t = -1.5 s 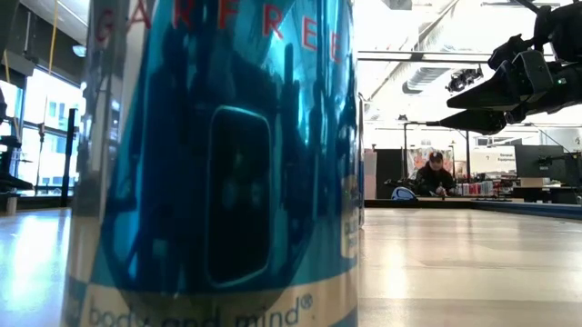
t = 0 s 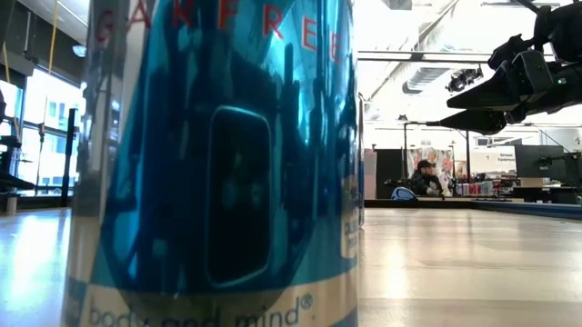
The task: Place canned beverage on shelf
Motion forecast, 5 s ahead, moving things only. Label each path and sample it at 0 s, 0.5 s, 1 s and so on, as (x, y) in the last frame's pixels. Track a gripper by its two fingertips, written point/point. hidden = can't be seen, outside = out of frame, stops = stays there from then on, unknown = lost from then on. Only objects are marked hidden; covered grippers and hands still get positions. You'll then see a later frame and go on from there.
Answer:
robot's left gripper: (196, 96)/(242, 91) (199, 109)/(253, 104) (196, 117)/(246, 115) (205, 115)/(233, 115) (177, 107)/(209, 110) (161, 96)/(195, 100) (139, 83)/(178, 88) (112, 70)/(154, 73) (140, 75)/(176, 75) (163, 81)/(196, 79) (195, 103)/(224, 101)

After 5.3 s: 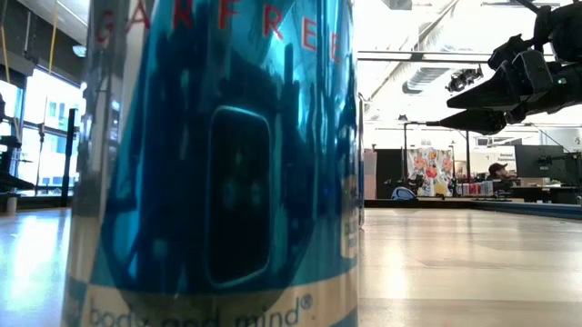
robot's left gripper: (193, 119)/(222, 117) (197, 118)/(226, 115) (192, 118)/(224, 114) (198, 117)/(230, 112) (194, 116)/(234, 110) (201, 127)/(244, 121) (201, 117)/(243, 111) (189, 123)/(230, 112) (207, 120)/(227, 115) (221, 114)/(228, 112) (213, 123)/(224, 121)

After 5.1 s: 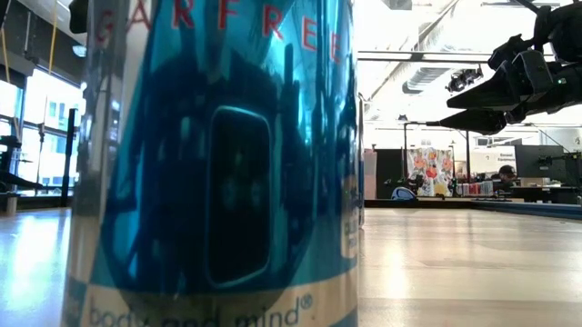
robot's left gripper: (208, 124)/(226, 121) (212, 126)/(240, 122) (218, 127)/(247, 123) (218, 129)/(254, 123) (223, 132)/(258, 128) (230, 130)/(254, 128) (232, 125)/(257, 122) (226, 72)/(252, 69) (206, 38)/(233, 36) (191, 32)/(216, 31) (176, 45)/(200, 46)

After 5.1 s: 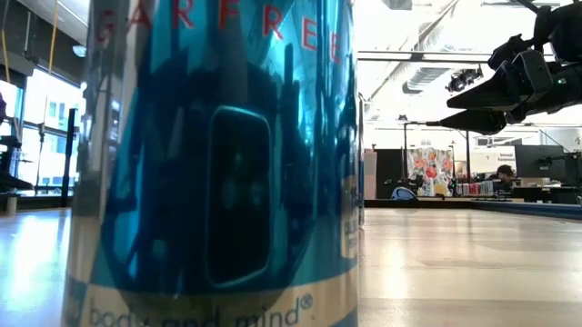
robot's left gripper: (175, 46)/(198, 47) (171, 59)/(193, 60) (173, 72)/(194, 74) (172, 74)/(193, 76) (169, 74)/(189, 76) (167, 80)/(188, 82) (170, 77)/(191, 79) (167, 77)/(194, 80) (168, 74)/(203, 79) (166, 69)/(206, 72) (149, 72)/(200, 68)

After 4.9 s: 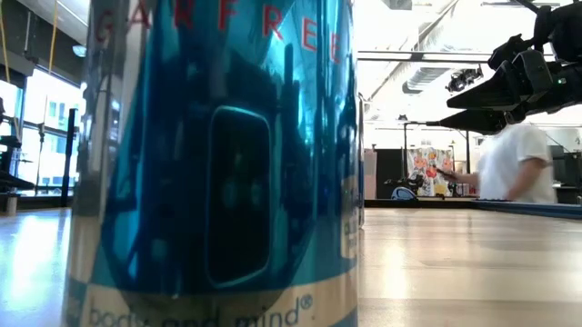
robot's left gripper: (152, 73)/(202, 71) (124, 52)/(186, 36) (180, 48)/(237, 11) (255, 55)/(312, 13) (276, 72)/(336, 38) (274, 84)/(333, 57) (279, 83)/(316, 67) (272, 82)/(301, 73) (256, 80)/(284, 72) (255, 77)/(281, 71) (245, 86)/(270, 81)

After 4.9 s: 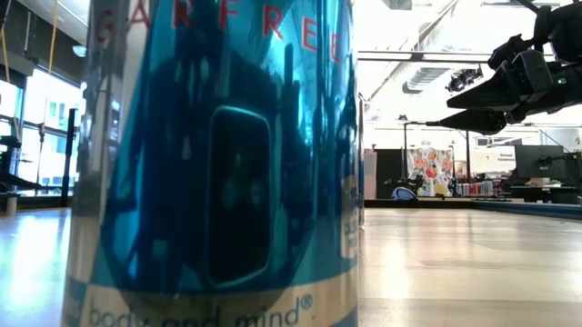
robot's left gripper: (245, 82)/(271, 77) (244, 94)/(269, 89) (245, 109)/(270, 103) (245, 110)/(273, 103) (229, 95)/(277, 76) (225, 71)/(277, 48) (233, 78)/(287, 64) (243, 73)/(294, 72) (229, 85)/(277, 86) (222, 94)/(270, 97) (226, 110)/(274, 112)

